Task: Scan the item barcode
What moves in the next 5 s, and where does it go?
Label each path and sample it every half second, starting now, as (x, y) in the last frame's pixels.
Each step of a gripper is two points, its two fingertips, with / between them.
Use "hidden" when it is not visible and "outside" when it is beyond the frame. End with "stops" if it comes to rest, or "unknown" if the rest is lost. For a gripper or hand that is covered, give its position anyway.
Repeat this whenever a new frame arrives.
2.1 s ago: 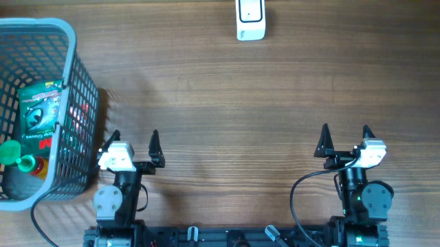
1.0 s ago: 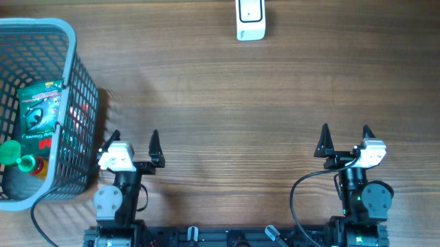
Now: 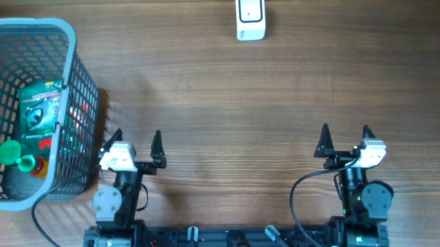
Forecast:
green 3M gloves packet: (41, 119) hidden hidden (41, 119) (41, 119) (41, 119) (41, 119) (41, 119) (42, 118) (42, 111) (31, 93)
red sauce bottle with yellow label and green cap: (37, 167) hidden hidden hidden (37, 167) (37, 167) (37, 167) (39, 167) (48, 166) (52, 165) (52, 165)
robot's left gripper: (121, 129)/(158, 131) (116, 124)/(154, 127) (57, 73)/(106, 64) (33, 56)/(76, 35) outside (23, 154)/(32, 117) (19, 160)/(29, 124) (16, 171)/(25, 135) (43, 168)/(48, 134) (48, 136)/(48, 136) (7, 92)/(7, 92)

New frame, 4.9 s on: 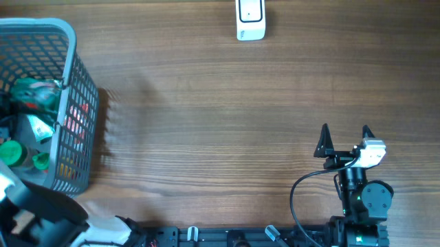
green 3M gloves packet: (37, 98) (4, 71) (55, 61) (137, 109) (185, 118) (234, 122) (254, 126) stops
robot's left gripper: (19, 102)/(19, 102) outside (45, 72)/(45, 72) (122, 117)/(122, 117) (187, 114)/(187, 114) (231, 138)/(231, 138) (220, 151)/(246, 133) (174, 100)/(208, 82) (86, 71)/(111, 34) (20, 156)/(0, 111) (30, 172)/(7, 139)

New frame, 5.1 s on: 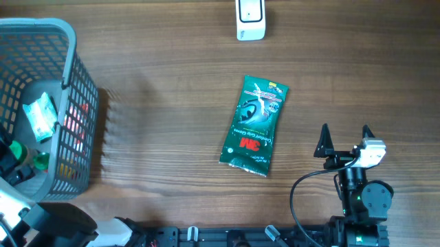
red sauce bottle with yellow label and green cap: (52, 165) (52, 165) (52, 165) (52, 165) (51, 164) (49, 163) (29, 133) (45, 99) (125, 100) (181, 105) (206, 111)
robot's left gripper: (32, 175)/(12, 142) (43, 169)/(31, 137) (53, 179)/(43, 148) (59, 177)/(52, 150) (55, 181)/(49, 150) (54, 176)/(51, 162) (20, 144)/(15, 128) (14, 121)/(5, 101) (107, 105)/(114, 87) (179, 104)/(188, 92) (202, 109)/(203, 96)

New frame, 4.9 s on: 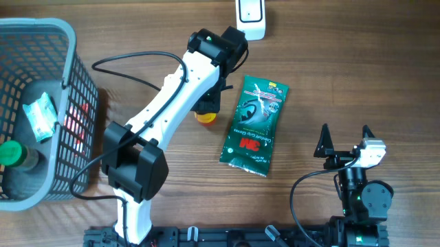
small red and white pack: (77, 115) (77, 115) (77, 115) (77, 115) (77, 115) (77, 115) (77, 115) (77, 115) (77, 115) (70, 110) (48, 93)
robot's left gripper: (202, 111)/(203, 98) (205, 116)/(206, 99) (187, 115)/(188, 74) (64, 137)/(53, 89) (35, 146)/(19, 100) (11, 158)/outside (61, 137)/(49, 114) (78, 126)/(71, 108) (81, 130)/(80, 126) (82, 127)/(82, 126) (43, 124)/(42, 123)

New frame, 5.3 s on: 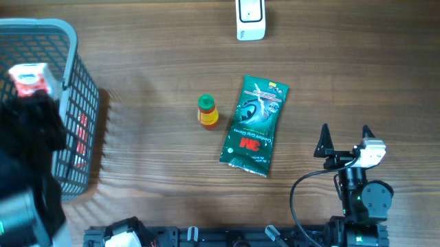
small red and white pack: (34, 82) hidden hidden hidden (198, 143) stops
robot's left gripper: (41, 95)/(41, 95) (151, 126)/(151, 126) (195, 147)/(196, 146) (190, 137)/(190, 137) (129, 93)/(129, 93) outside outside (5, 164)/(20, 131) (8, 171)/(22, 139) (10, 171)/(21, 140) (9, 159)/(22, 126)

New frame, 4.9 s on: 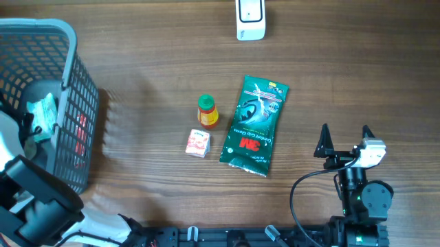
red sauce bottle with yellow label and green cap: (208, 112) (208, 112) (208, 112) (208, 112) (208, 112) (208, 112) (208, 112) (208, 112) (208, 112) (216, 110) (224, 109)
jar with green lid: (17, 147) (19, 147) (17, 151) (16, 152) (16, 152) hidden hidden (93, 101) (151, 116) (176, 121) (187, 123)
robot's left gripper: (8, 163)/(20, 130) (11, 163)/(25, 130) (2, 170)/(8, 136) (14, 173)/(17, 140) (13, 169)/(15, 137) (11, 165)/(12, 143) (3, 154)/(3, 129) (51, 93)/(60, 72) (141, 120)/(159, 104) (170, 124)/(194, 104) (133, 80)/(165, 53)

